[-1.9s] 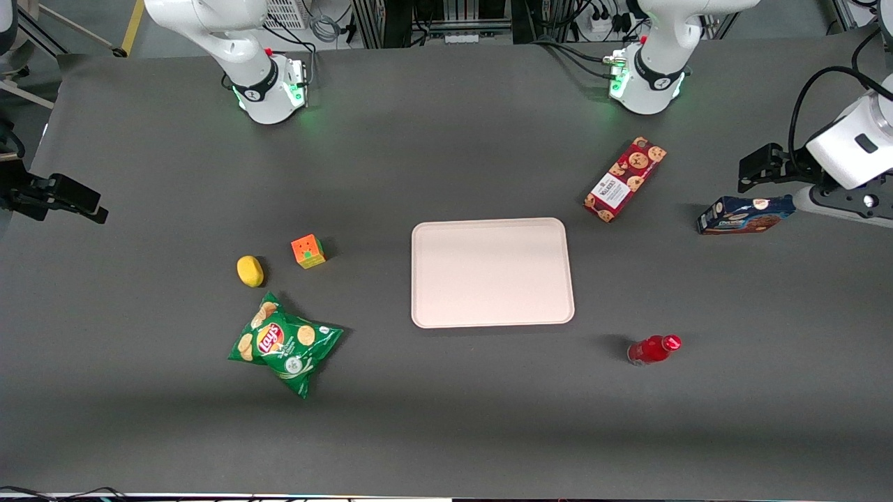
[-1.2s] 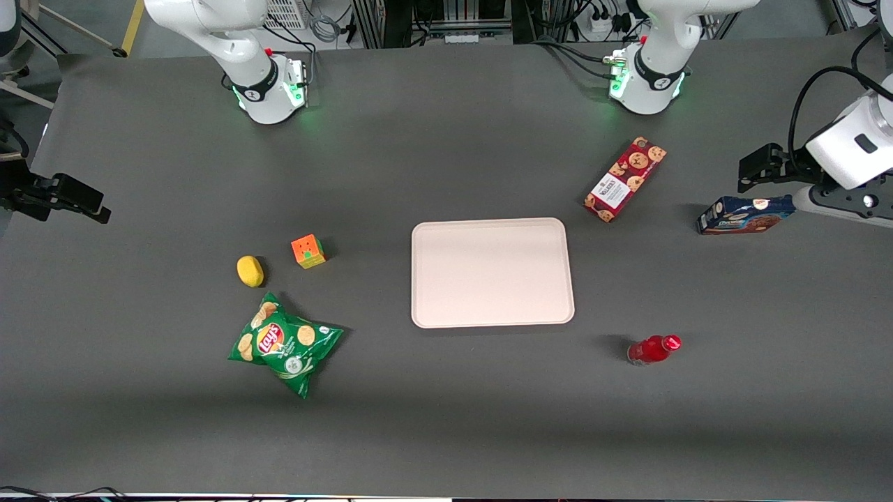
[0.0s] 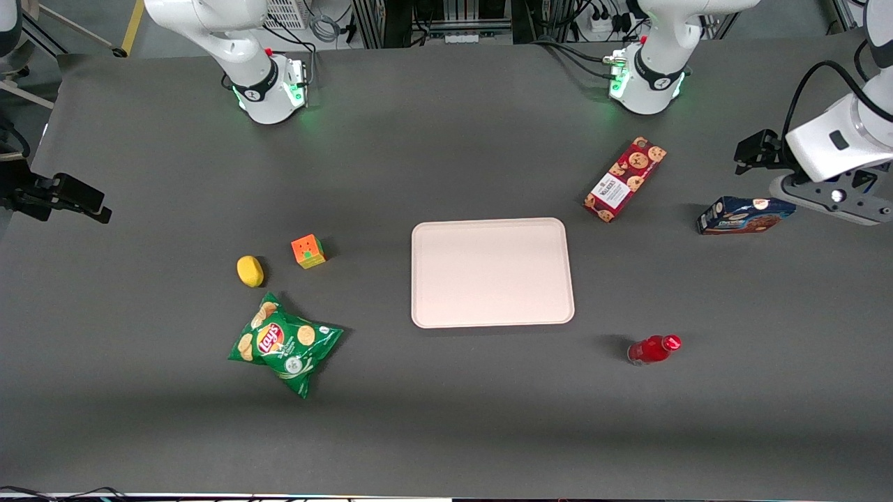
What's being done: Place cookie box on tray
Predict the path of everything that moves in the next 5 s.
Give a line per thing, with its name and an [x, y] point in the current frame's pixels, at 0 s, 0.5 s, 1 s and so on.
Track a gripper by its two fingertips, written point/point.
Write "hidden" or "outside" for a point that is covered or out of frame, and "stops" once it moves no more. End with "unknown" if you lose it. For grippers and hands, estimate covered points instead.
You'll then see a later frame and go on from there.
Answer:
right gripper: [805, 192]/[836, 202] [809, 181]/[832, 199] [813, 188]/[836, 196] [807, 189]/[829, 193] [794, 194]/[814, 199] [787, 204]/[804, 211] [783, 211]/[798, 220] [772, 211]/[786, 223] [765, 212]/[776, 228] [761, 213]/[771, 229] [760, 211]/[768, 224]

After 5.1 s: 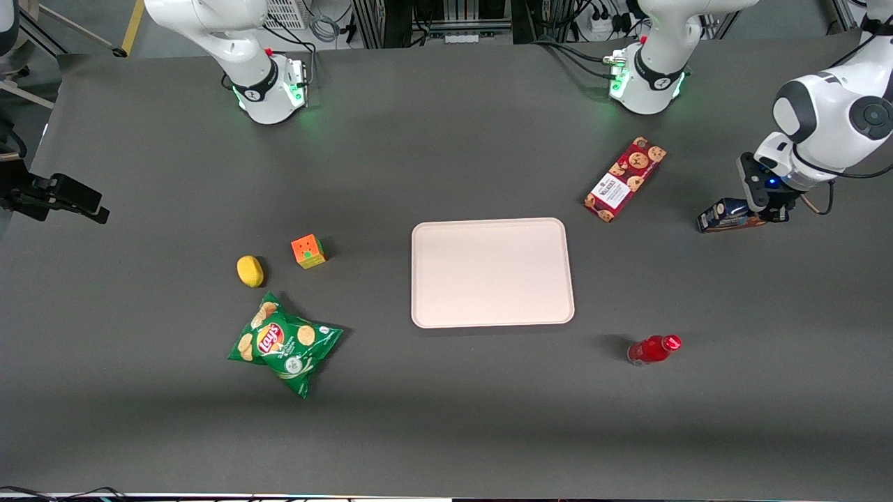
blue cookie box: [745, 213] [774, 230] [846, 224] [788, 216] [686, 206] [590, 197] [560, 233] [553, 248] [553, 258] stops
right gripper: [760, 211]/[767, 223] [795, 223]/[804, 237] [879, 206]/[887, 224] [813, 195]/[823, 208] [689, 186]/[705, 194] [583, 185]/[603, 188] [551, 231]/[569, 233] [544, 251]/[562, 252] [543, 261]/[562, 262] [548, 268]/[568, 268] [546, 268]/[571, 268]

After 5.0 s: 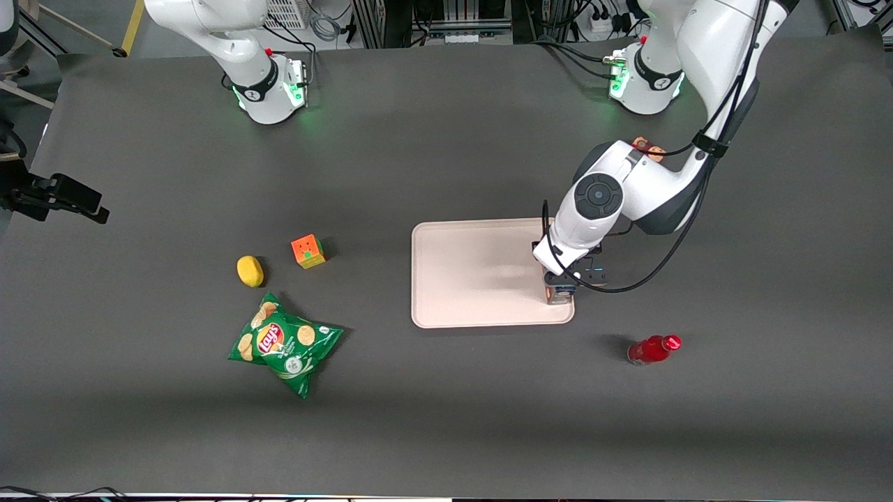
right gripper: [546, 268]/[571, 268] [540, 268]/[576, 268] [548, 269]/[585, 269] [633, 223]/[675, 226] [758, 202]/[797, 206] [767, 193]/[806, 197] [769, 189]/[808, 194] [774, 193]/[815, 196] [774, 199]/[819, 199] [767, 202]/[811, 201] [756, 222]/[795, 229]

